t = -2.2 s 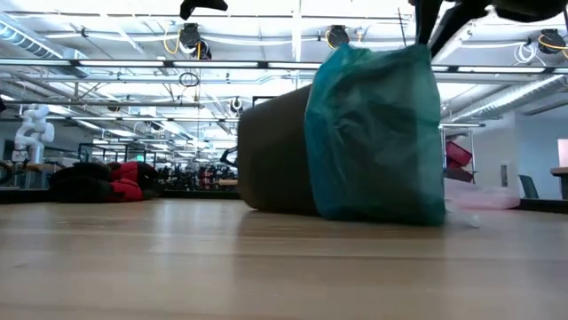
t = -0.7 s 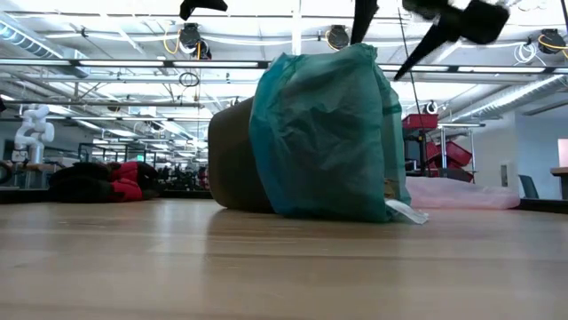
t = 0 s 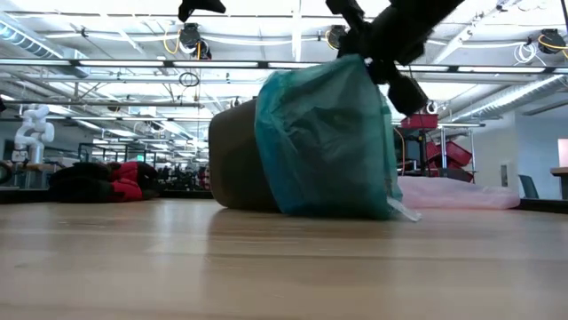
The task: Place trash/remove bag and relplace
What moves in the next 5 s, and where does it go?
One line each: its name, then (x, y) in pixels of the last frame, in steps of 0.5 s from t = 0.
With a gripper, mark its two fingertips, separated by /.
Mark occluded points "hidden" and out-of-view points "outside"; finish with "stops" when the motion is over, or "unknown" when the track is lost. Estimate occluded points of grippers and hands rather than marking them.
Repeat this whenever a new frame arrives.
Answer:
black trash bin: (300, 142) (309, 118) (322, 116) (331, 116) (321, 116) (312, 117) (304, 117) stops
green trash bag: (326, 140) (334, 98) (333, 82) (331, 69) (321, 71) (311, 73) (304, 75) stops
robot's right gripper: (331, 93)/(333, 96) (318, 19)/(318, 19) (345, 66)/(345, 66) (295, 74)/(297, 75) (271, 46)/(286, 67) outside outside outside outside outside outside

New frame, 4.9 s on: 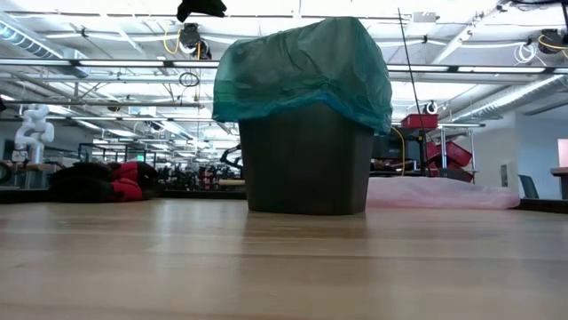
robot's right gripper: outside outside outside outside outside (313, 30)/(319, 37) outside/(344, 19) outside outside outside outside

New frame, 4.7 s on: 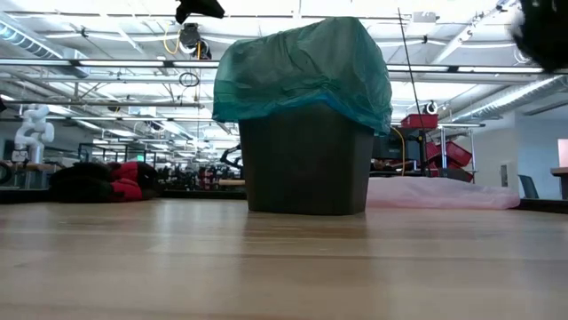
robot's left gripper: (222, 14)/(223, 12) (218, 21)/(220, 19) (221, 22)/(222, 19) outside (237, 2)/(237, 2) (216, 30)/(216, 30) (228, 63)/(228, 63) (226, 58)/(226, 58) (226, 58)/(226, 58) (229, 54)/(229, 54) (233, 50)/(233, 50)
robot's right gripper: outside outside (324, 58)/(324, 58) (323, 103)/(323, 103) (321, 107)/(323, 108) (322, 102)/(325, 105) (329, 45)/(332, 49) outside (392, 26)/(392, 26) (407, 91)/(407, 92) (417, 100)/(419, 125)

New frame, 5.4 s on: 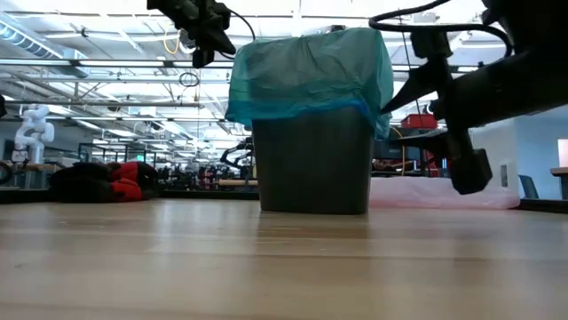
black trash bin: (312, 121) (300, 120) (294, 119) (294, 119) (294, 119) (294, 119) (293, 119) (287, 117) (281, 116) (276, 115) (276, 115)
green trash bag: (311, 79) (302, 67) (289, 40) (289, 43) (288, 43) (289, 42) (292, 39) (286, 38) (280, 38) stops
robot's left gripper: (233, 49)/(233, 49) (233, 49)/(233, 49) (224, 41)/(224, 41) (211, 26)/(211, 26) (209, 7)/(209, 7) (209, 9)/(209, 9) (210, 9)/(210, 9) (210, 9)/(210, 9) (210, 9)/(210, 9) (210, 9)/(210, 9) (203, 28)/(203, 28)
robot's right gripper: (383, 114)/(389, 140) (358, 69)/(358, 69) outside (326, 1)/(326, 1) (309, 1)/(309, 1) outside (350, 26)/(363, 41) (329, 63)/(340, 80) (302, 77)/(308, 93) (287, 54)/(287, 54) (301, 30)/(301, 31)

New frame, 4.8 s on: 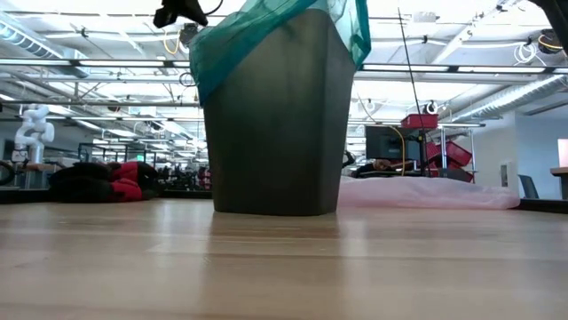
robot's left gripper: (206, 22)/(206, 22) (202, 27)/(202, 27) (199, 28)/(199, 28) (200, 29)/(200, 29) (204, 30)/(204, 30) (227, 12)/outside (244, 24)/(243, 7) (249, 21)/(249, 21) (232, 7)/(232, 6) (248, 59)/(251, 47) (261, 77)/(263, 65)
robot's right gripper: outside (299, 59)/(304, 72) (280, 73)/(285, 86) (275, 34)/(275, 34) (268, 11)/(268, 11) outside outside outside outside stops

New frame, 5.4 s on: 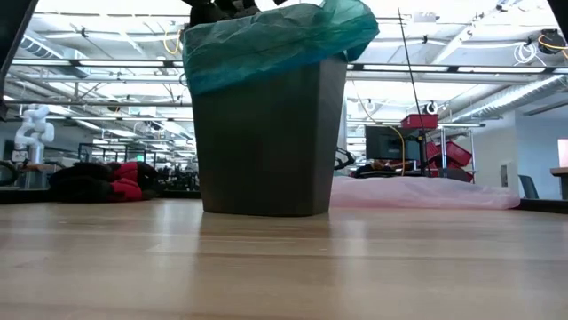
green trash bag: (276, 43) (276, 43) (275, 43) (272, 42) (271, 41) (272, 41) (274, 42) (276, 42) (277, 43) (273, 39) (267, 35)
robot's left gripper: (270, 76)/(271, 75) (252, 43)/(252, 43) (242, 36)/(242, 36) (228, 36)/(228, 36) (229, 30)/(229, 30) (222, 33)/(222, 33) (214, 22)/(214, 22) (212, 20)/(212, 20) (212, 20)/(212, 20) (212, 20)/(212, 20) (214, 24)/(214, 24)
robot's right gripper: outside/(277, 1) (300, 16)/(301, 17) (278, 70)/(281, 76) outside (259, 10)/(259, 10) outside/(267, 9) (248, 2)/(256, 25) outside/(261, 19) (267, 46)/(277, 64) (250, 48)/(254, 62) outside

